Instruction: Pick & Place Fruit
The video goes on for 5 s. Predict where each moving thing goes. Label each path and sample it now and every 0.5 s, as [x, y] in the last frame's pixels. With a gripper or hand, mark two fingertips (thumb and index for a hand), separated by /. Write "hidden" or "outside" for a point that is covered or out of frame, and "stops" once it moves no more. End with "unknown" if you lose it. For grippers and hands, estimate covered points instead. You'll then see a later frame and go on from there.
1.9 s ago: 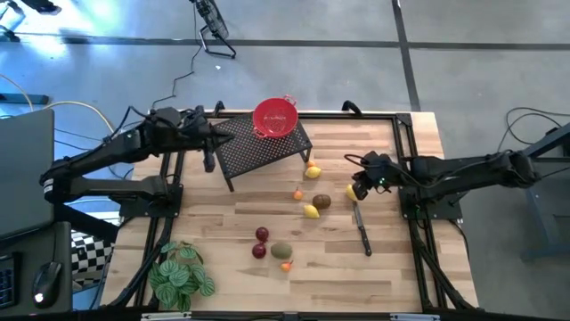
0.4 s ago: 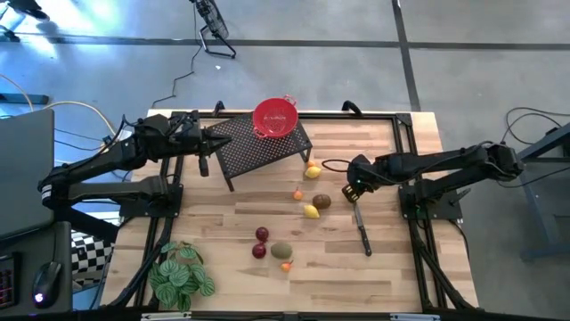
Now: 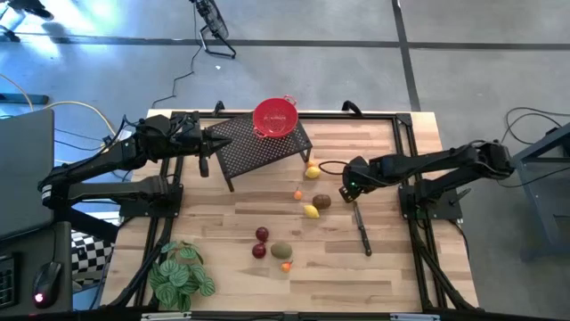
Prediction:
yellow lemon: hidden hidden hidden hidden hidden hidden hidden hidden hidden [301, 127] [278, 111]
robot's right gripper: [349, 189]/[360, 182] [346, 192]/[357, 186] [346, 194]/[357, 187] [346, 194]/[357, 187] [347, 194]/[358, 187] [347, 195]/[356, 188] [348, 195]/[356, 189] [337, 184]/[345, 178] [310, 155]/[315, 148] [292, 133]/[297, 124] [269, 116]/[275, 107]

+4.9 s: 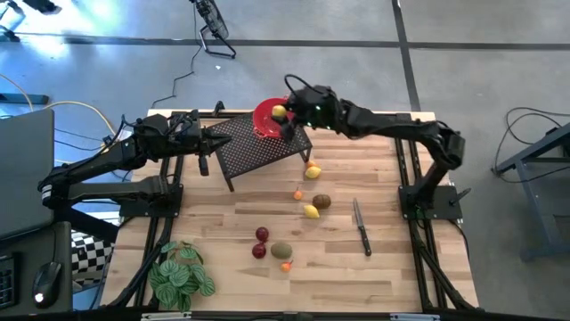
yellow lemon: [279, 111] [275, 110] [274, 116] [273, 122] [273, 128] [277, 123] [278, 119] [275, 122] stops
robot's left gripper: [232, 137]/[232, 138] [232, 137]/[232, 137] [232, 137]/[232, 137] [232, 137]/[232, 138] [232, 139]/[232, 140] [232, 139]/[232, 140] [232, 139]/[232, 140] [232, 142]/[232, 142] [237, 144]/[237, 145] stops
robot's right gripper: [271, 118]/[277, 108] [269, 115]/[275, 107] [268, 118]/[275, 107] [277, 110]/[282, 99] [301, 135]/[301, 134] [324, 150]/[324, 150] [332, 162]/[332, 162] [326, 155]/[326, 155] [327, 148]/[327, 148] [328, 155]/[328, 155] [324, 176]/[324, 176]

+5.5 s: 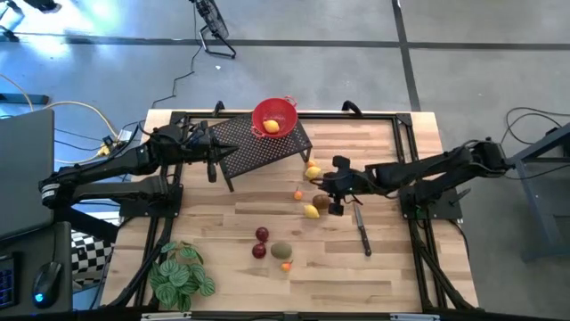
brown kiwi: [322, 202] [322, 202] [322, 202] [322, 202] [322, 202] [322, 202] [320, 194] [318, 178] [315, 152] [312, 132] [312, 126]
robot's left gripper: [238, 147]/[238, 147] [238, 147]/[238, 147] [238, 148]/[238, 149] [238, 148]/[238, 148] [238, 148]/[238, 148] [238, 148]/[238, 149] [238, 148]/[238, 149] [238, 148]/[238, 149] [238, 149]/[238, 149] [239, 146]/[239, 146] [245, 131]/[248, 141]
robot's right gripper: [318, 188]/[318, 187] [319, 206]/[319, 189] [320, 202]/[321, 185] [323, 207]/[324, 189] [322, 211]/[321, 194] [321, 212]/[320, 197] [320, 206]/[319, 193] [317, 190]/[318, 176] [311, 159]/[314, 145] [305, 138]/[311, 123] [305, 133]/[311, 117]

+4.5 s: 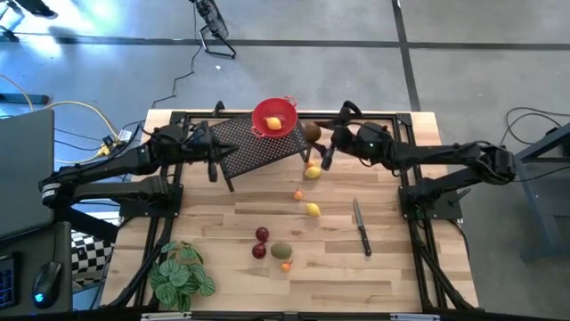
brown kiwi: [312, 132] [312, 126] [301, 124] [275, 111] [273, 112] [273, 115] [279, 119] stops
human hand: outside outside outside outside [302, 311]/[305, 304] [302, 311]/[305, 304] [305, 309]/[308, 302] [328, 316]/[331, 309] outside outside outside
robot's left gripper: [239, 146]/[239, 146] [245, 131]/[248, 141] [250, 119]/[255, 132] [238, 114]/[244, 128] [233, 116]/[239, 130] [233, 116]/[239, 130] [233, 116]/[239, 130] [234, 118]/[240, 131] [235, 120]/[240, 133] [236, 121]/[241, 129] [237, 126]/[239, 131]
robot's right gripper: [305, 138]/[311, 123] [305, 133]/[311, 117] [295, 132]/[300, 116] [271, 118]/[276, 103] [268, 118]/[272, 105] [271, 122]/[275, 108] [271, 122]/[275, 106] [284, 103]/[288, 88] [304, 113]/[305, 109] [312, 124]/[312, 124] [315, 141]/[315, 141]

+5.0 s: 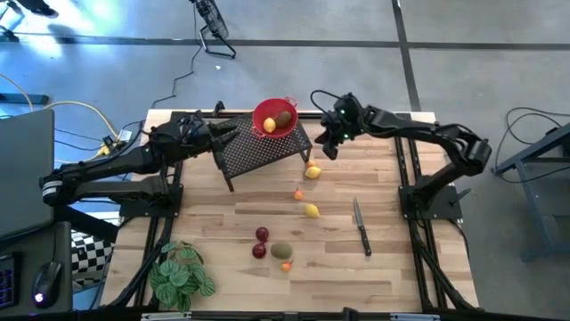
robot's left gripper: [237, 126]/[239, 131] [218, 124]/[220, 129] [220, 134]/[221, 138] stops
robot's right gripper: [315, 141]/[315, 141] [325, 143]/[325, 143] [322, 161]/[322, 161] [320, 170]/[321, 166] [311, 180]/[314, 166] [308, 180]/[312, 166] [306, 179]/[310, 165] [307, 181]/[311, 168] [307, 180]/[311, 167] [312, 170]/[318, 157] [322, 174]/[328, 162]

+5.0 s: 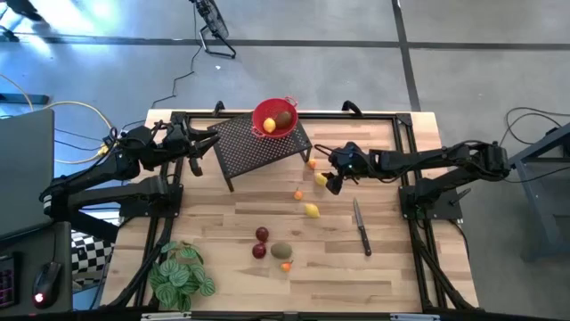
robot's right gripper: [322, 174]/[328, 162] [317, 182]/[321, 169] [317, 176]/[323, 165] [318, 182]/[324, 171] [318, 184]/[323, 172] [318, 181]/[323, 169] [318, 181]/[323, 169] [318, 181]/[322, 172] [317, 181]/[322, 172] [315, 171]/[317, 166] [319, 181]/[323, 172]

